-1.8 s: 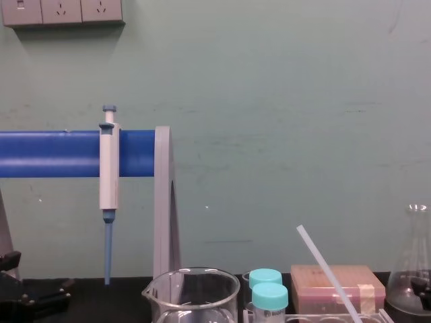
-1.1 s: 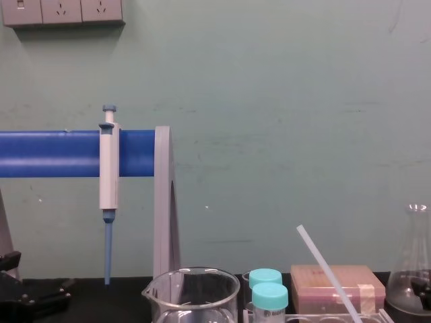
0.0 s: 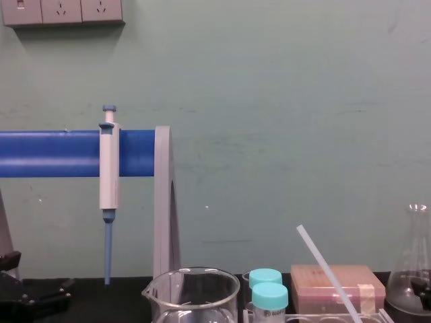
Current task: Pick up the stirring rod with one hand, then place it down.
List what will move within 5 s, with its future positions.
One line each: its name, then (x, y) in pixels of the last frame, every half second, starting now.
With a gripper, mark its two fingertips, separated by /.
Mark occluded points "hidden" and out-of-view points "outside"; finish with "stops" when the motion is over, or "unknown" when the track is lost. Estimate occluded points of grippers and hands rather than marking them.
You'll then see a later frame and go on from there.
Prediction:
right black gripper: (413, 284)/(430, 252) (412, 255)/(430, 217) (369, 237)/(412, 193) (328, 241)/(371, 197) (314, 249)/(353, 213) (307, 256)/(341, 230) (298, 266)/(329, 246) (298, 269)/(330, 249) (299, 271)/(329, 252) (305, 267)/(322, 255) (313, 264)/(323, 258)

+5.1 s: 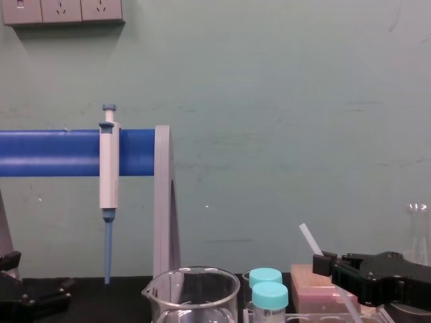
white stirring rod: (348, 303) (351, 293) (354, 257) (367, 219) (381, 207) (395, 202) stops
right black gripper: (315, 263)/(323, 259) (319, 251)/(327, 247) (325, 211)/(333, 206) (339, 171)/(350, 165) (358, 158)/(369, 153) (376, 153)/(389, 148) stops

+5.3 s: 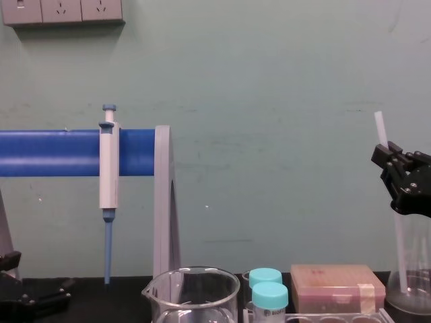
white stirring rod: (395, 203) (395, 203) (395, 203) (389, 202) (375, 205) (361, 216) (356, 230) (352, 243) (350, 262) (348, 281) (348, 286)
right black gripper: (375, 153)/(388, 148) (375, 153)/(388, 148) (375, 153)/(388, 148) (370, 152)/(383, 147) (354, 153)/(367, 147) (340, 161)/(353, 155) (333, 174)/(345, 168) (328, 186)/(340, 180) (322, 207)/(334, 202) (318, 228)/(329, 223) (318, 233)/(329, 228)

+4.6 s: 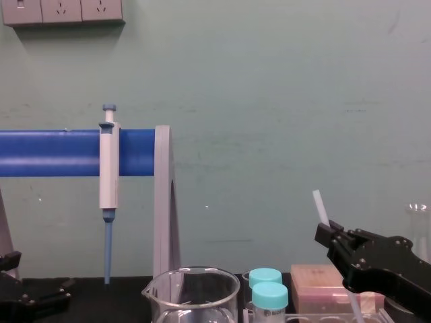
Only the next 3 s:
white stirring rod: (348, 285) (348, 287) (349, 293) (351, 299) (352, 303) stops
right black gripper: (318, 232)/(329, 227) (319, 233)/(329, 228) (311, 235)/(334, 225) (303, 237)/(339, 223) (304, 238)/(351, 219) (343, 231)/(391, 212) (383, 224)/(430, 205)

